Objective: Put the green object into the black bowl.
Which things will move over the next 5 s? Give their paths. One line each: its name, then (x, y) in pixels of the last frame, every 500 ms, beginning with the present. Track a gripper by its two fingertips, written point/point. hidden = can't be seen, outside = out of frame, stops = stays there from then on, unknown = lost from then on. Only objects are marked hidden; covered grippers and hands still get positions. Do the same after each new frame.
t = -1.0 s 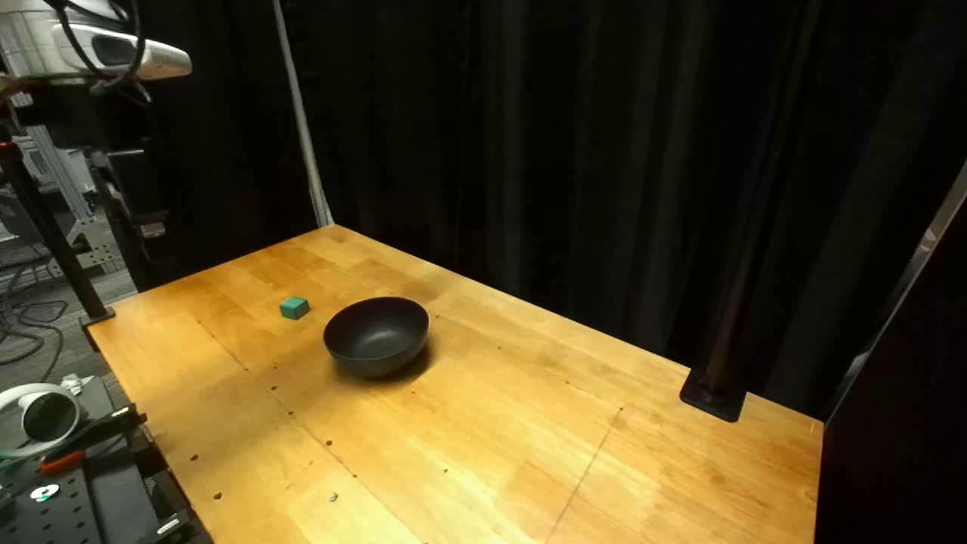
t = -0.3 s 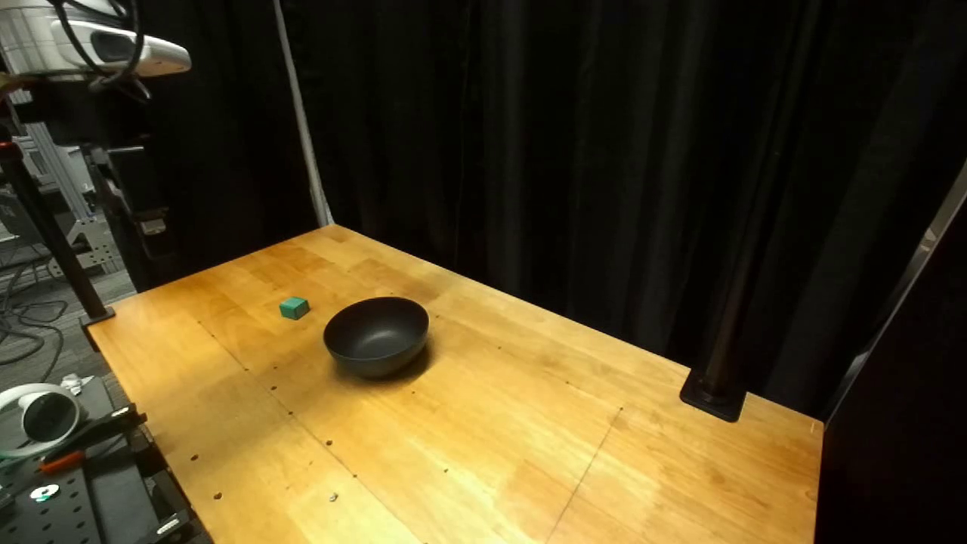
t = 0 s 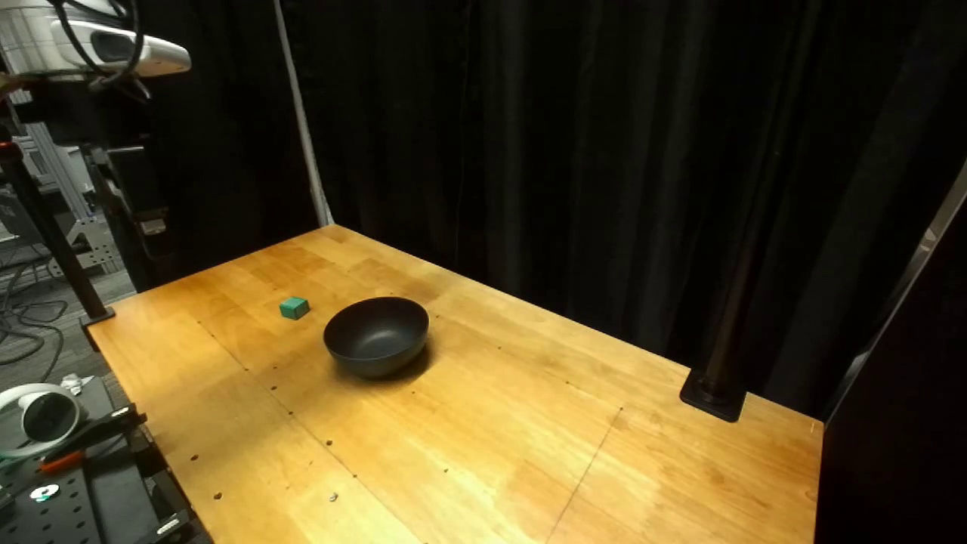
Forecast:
green cube: (295, 308) (295, 308) (295, 308) (295, 308) (295, 308) (295, 309) (296, 309) (296, 310) (300, 302) (331, 274) (365, 298)
gripper: (166, 254)/(146, 248) (195, 224)/(174, 229) (256, 222)/(229, 224) (229, 280)/(199, 276) (246, 269)/(222, 266) (295, 272)/(274, 269) (314, 295)/(293, 290) (308, 305)/(293, 301) (305, 304)/(293, 301) (336, 260)/(324, 259) (375, 272)/(364, 273)

